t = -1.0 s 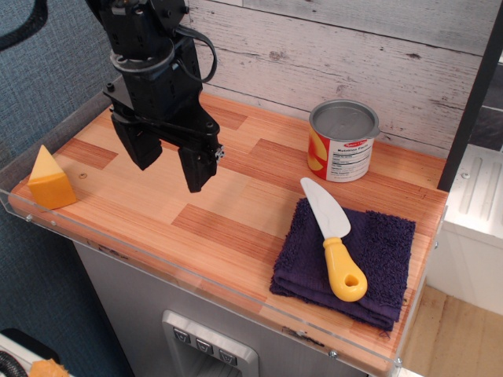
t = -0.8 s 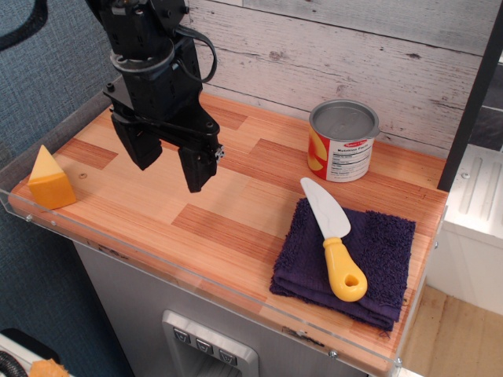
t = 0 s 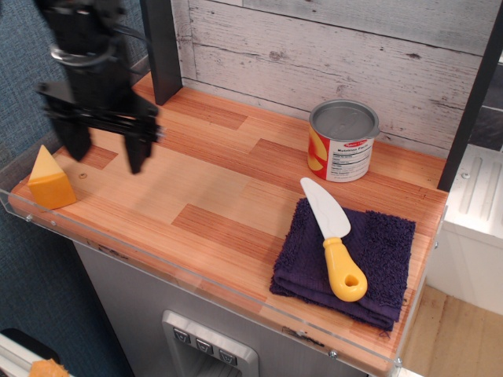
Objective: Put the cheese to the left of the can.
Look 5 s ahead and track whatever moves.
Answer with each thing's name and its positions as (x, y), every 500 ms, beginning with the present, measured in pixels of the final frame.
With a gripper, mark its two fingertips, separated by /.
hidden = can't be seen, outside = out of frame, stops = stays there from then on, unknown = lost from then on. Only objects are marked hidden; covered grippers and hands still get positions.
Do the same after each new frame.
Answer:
yellow cheese wedge: (51, 181) (51, 181) (51, 181) (54, 181) (55, 181) (64, 174) (87, 146) (174, 115) (233, 115) (250, 117) (251, 123)
black robot gripper: (79, 159)/(135, 173) (44, 163)/(102, 167) (27, 171)/(83, 167) (30, 177)/(83, 174) (32, 184)/(79, 182) (43, 177)/(86, 177) (67, 149)/(109, 149) (152, 117)/(194, 115) (215, 118)/(251, 115) (232, 117)/(270, 116) (230, 115)/(277, 115)

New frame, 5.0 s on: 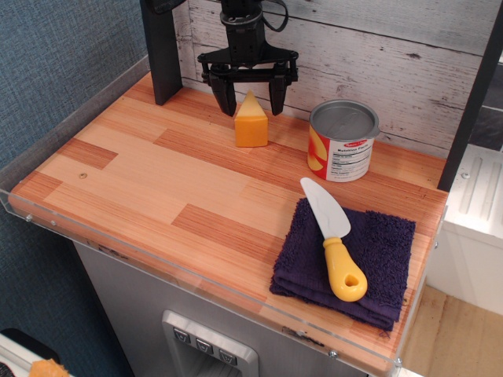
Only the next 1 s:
black robot gripper: (230, 115)/(277, 115) (211, 99)/(262, 99) (160, 102)/(215, 106)

